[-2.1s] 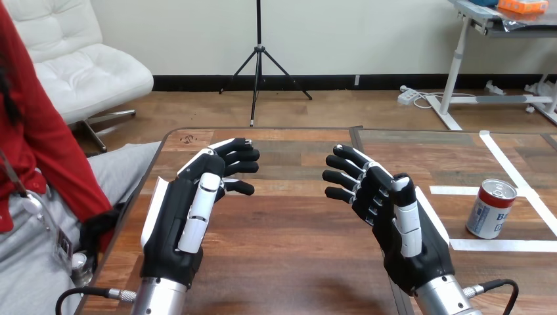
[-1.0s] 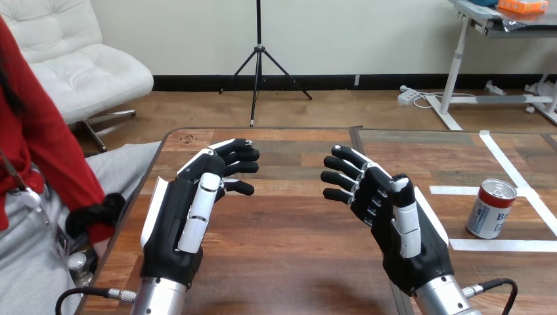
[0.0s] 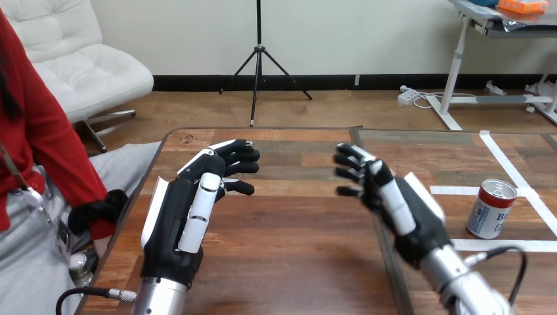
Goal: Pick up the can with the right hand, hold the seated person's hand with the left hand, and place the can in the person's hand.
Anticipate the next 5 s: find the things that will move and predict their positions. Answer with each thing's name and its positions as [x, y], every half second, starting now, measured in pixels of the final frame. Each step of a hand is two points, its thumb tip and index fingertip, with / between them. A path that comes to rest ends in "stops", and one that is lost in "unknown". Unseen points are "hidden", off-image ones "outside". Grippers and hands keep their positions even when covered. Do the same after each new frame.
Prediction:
right robot hand: [375, 165]/[338, 146] [393, 145]/[375, 129] [410, 125]/[411, 113] [423, 113]/[441, 97] [437, 101]/[470, 82] [443, 107]/[492, 79] [437, 138]/[502, 94] [438, 162]/[507, 111] [439, 175]/[506, 125] [439, 186]/[500, 141] [438, 195]/[491, 158]
person's hand with ring: outside outside outside outside outside [86, 233]/[94, 249] [165, 218]/[172, 230] [213, 213]/[217, 226] [221, 212]/[223, 226] stops

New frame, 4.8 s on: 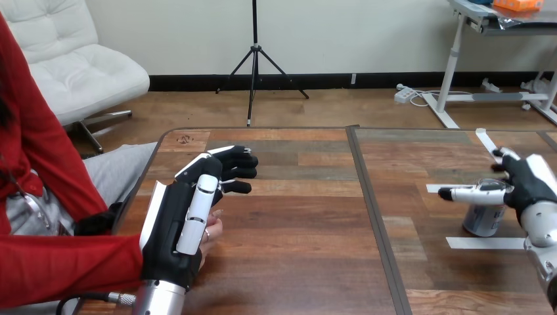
red and silver can: [487, 207] [485, 208] [483, 209] [482, 211] [481, 215] [479, 215] [475, 214] [468, 210] [458, 199] [446, 185] [436, 170]
left robot hand: [212, 162]/[249, 150] [212, 162]/[249, 151] [212, 162]/[249, 152] [212, 162]/[250, 154] [210, 161]/[251, 157] [207, 160]/[251, 161] [204, 160]/[249, 163] [202, 160]/[245, 163] [204, 161]/[237, 162] [212, 165]/[217, 154] [217, 188]/[201, 147]
right robot hand: [439, 192]/[494, 152] [438, 199]/[485, 168] [440, 209]/[482, 176] [445, 221]/[486, 181] [447, 227]/[487, 186] [444, 225]/[485, 186] [440, 222]/[480, 183] [433, 218]/[473, 179] [423, 208]/[458, 168] [412, 197]/[438, 159] [401, 183]/[420, 153]

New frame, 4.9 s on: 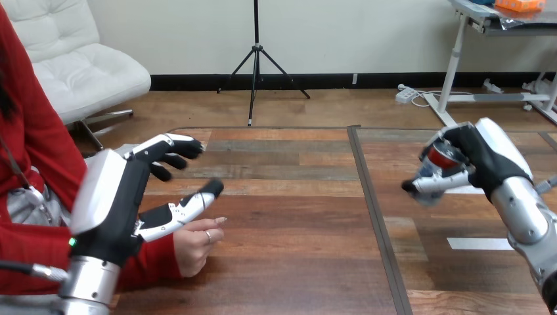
red and silver can: [438, 172] [430, 163] [424, 158] [421, 157] [424, 176] [431, 218] [438, 222] stops
left robot hand: [218, 184]/[203, 148] [213, 206]/[192, 142] [207, 231]/[187, 152] [200, 257]/[186, 173] [193, 274]/[184, 193] [187, 283]/[182, 203] [184, 289]/[185, 204] [178, 292]/[181, 206] [176, 292]/[178, 207] [187, 270]/[179, 188] [205, 221]/[177, 146]
right robot hand: [402, 185]/[422, 155] [395, 176]/[413, 146] [390, 169]/[407, 140] [387, 166]/[404, 137] [388, 165]/[404, 136] [387, 164]/[403, 134] [387, 164]/[403, 134] [387, 164]/[403, 134] [387, 163]/[403, 133] [386, 162]/[401, 133] [385, 161]/[398, 129]

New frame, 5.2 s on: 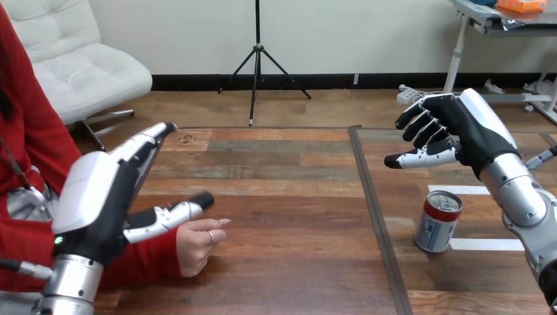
left robot hand: [211, 198]/[175, 126] [192, 173]/[156, 109] [182, 162]/[150, 101] [184, 161]/[157, 99] [184, 158]/[171, 108] [182, 156]/[178, 113] [183, 151]/[183, 114] [183, 147]/[188, 113] [184, 145]/[191, 115] [184, 144]/[193, 117] [180, 143]/[190, 120]
right robot hand: [385, 161]/[398, 126] [383, 156]/[398, 119] [380, 144]/[400, 104] [381, 131]/[406, 91] [392, 132]/[417, 101] [392, 153]/[424, 121] [389, 168]/[421, 131] [389, 176]/[421, 137] [396, 182]/[425, 144] [404, 188]/[430, 151] [422, 198]/[445, 159]

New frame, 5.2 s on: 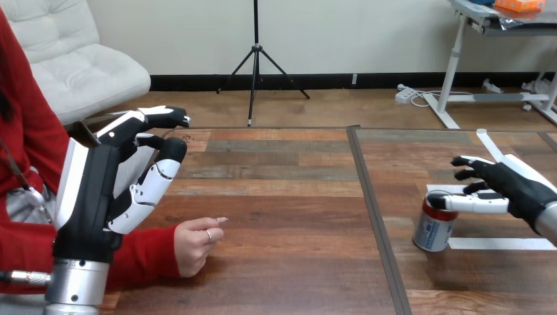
left robot hand: [178, 143]/[189, 121] [182, 144]/[193, 127] [183, 144]/[195, 134] [182, 144]/[195, 137] [178, 142]/[195, 140] [175, 140]/[194, 142] stops
right robot hand: [429, 202]/[452, 162] [433, 208]/[455, 171] [433, 213]/[452, 179] [433, 220]/[450, 182] [429, 225]/[448, 183] [425, 230]/[446, 184] [418, 231]/[443, 182] [410, 231]/[440, 178] [407, 229]/[438, 180] [406, 230]/[435, 183] [410, 236]/[433, 187]

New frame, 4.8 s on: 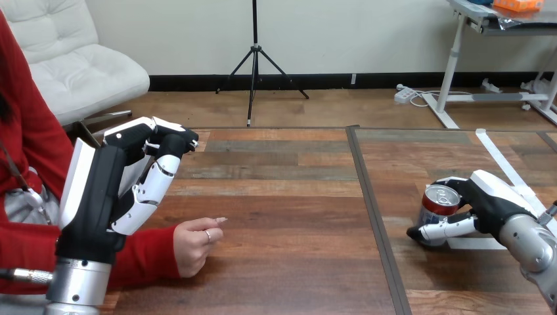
red and silver can: [437, 216] [437, 216] [437, 216] [435, 214] [433, 211] [433, 210] [430, 206] [426, 201] [424, 197] stops
left robot hand: [178, 137]/[196, 144] [177, 137]/[195, 145] [173, 136]/[195, 146] [171, 136]/[194, 146] [170, 135]/[194, 147] [169, 134]/[193, 148] [182, 146]/[199, 151] [206, 168]/[209, 157] [227, 217]/[213, 165] [228, 263]/[214, 182] [229, 279]/[218, 195]
right robot hand: [407, 232]/[433, 185] [415, 242]/[433, 190] [415, 240]/[433, 190] [412, 237]/[431, 188] [412, 234]/[431, 184] [411, 233]/[429, 183] [408, 230]/[427, 180] [403, 227]/[423, 177] [401, 223]/[421, 174] stops

